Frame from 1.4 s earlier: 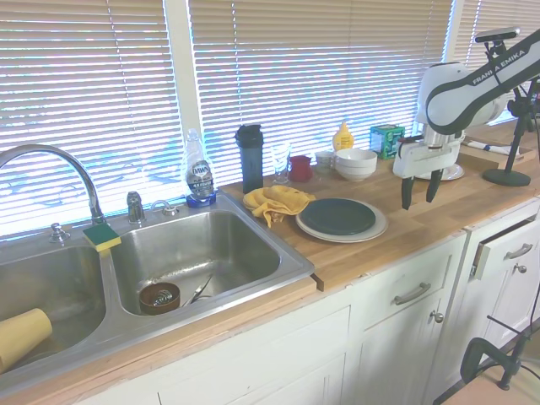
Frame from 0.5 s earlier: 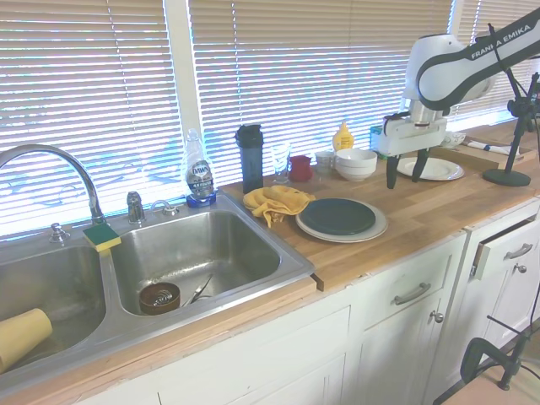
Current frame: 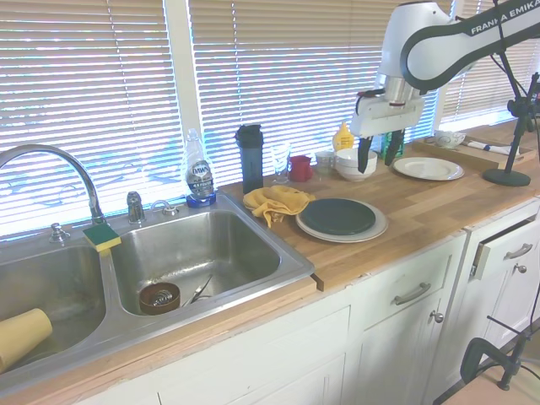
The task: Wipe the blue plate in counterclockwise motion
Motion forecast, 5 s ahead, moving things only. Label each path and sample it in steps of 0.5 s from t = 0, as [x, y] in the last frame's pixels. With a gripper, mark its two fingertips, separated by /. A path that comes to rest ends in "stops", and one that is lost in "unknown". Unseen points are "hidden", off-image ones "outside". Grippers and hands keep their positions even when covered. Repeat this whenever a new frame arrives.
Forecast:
yellow cloth: [278, 203] [278, 203] [278, 203] [277, 204] [276, 205] [276, 205] [276, 205] [276, 204] [281, 194] [290, 179] [321, 180]
gripper: [387, 166]/[363, 172] [350, 152]/[326, 160] [314, 163]/[290, 172] [299, 184]/[275, 193] [292, 198]/[269, 207] [291, 200]/[268, 209] [286, 200]/[270, 207] [281, 200]/[272, 203] [278, 190]/[277, 190] [294, 166]/[293, 166] [327, 151]/[326, 152]

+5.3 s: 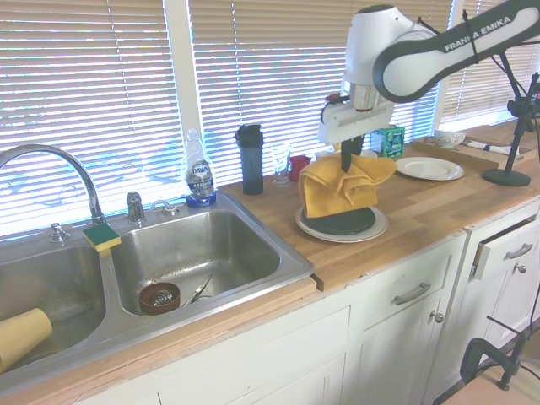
yellow cloth: [343, 183] [345, 202] [346, 214] [337, 212] [330, 215] [344, 219] [345, 214] [335, 209] [322, 212] [328, 211] [339, 208]
blue plate: [337, 216] [338, 216] [338, 216] [336, 216] [332, 218] [333, 219] [331, 217] [324, 213] stops
large white plate: [342, 220] [342, 220] [342, 220] [340, 220] [337, 221] [336, 222] [334, 220] [329, 218] stops
gripper: [351, 170]/[350, 170] [363, 194]/[362, 195] [344, 215]/[343, 215] [334, 213]/[333, 213] [323, 218]/[322, 218] [343, 223]/[342, 223] [351, 218]/[350, 219] [334, 212]/[333, 212] [319, 213]/[318, 214] [327, 215]/[326, 216] [347, 214]/[346, 214]

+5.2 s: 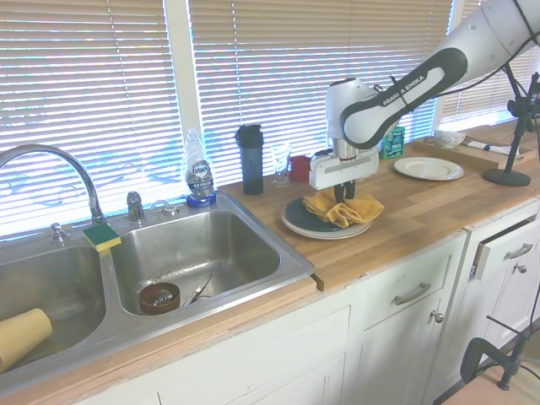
yellow cloth: [343, 208] [320, 205] [316, 208] [331, 204] [346, 201] [370, 194] [384, 194] [382, 199] stops
gripper: [345, 210]/[344, 211] [321, 203]/[320, 203] [310, 210]/[309, 210] [336, 215]/[335, 216] [349, 202]/[348, 202] [377, 180]/[376, 180] [390, 189]/[389, 189] [371, 202]/[370, 202] [370, 202]/[369, 202] [372, 202]/[368, 202] [380, 194]/[374, 195]

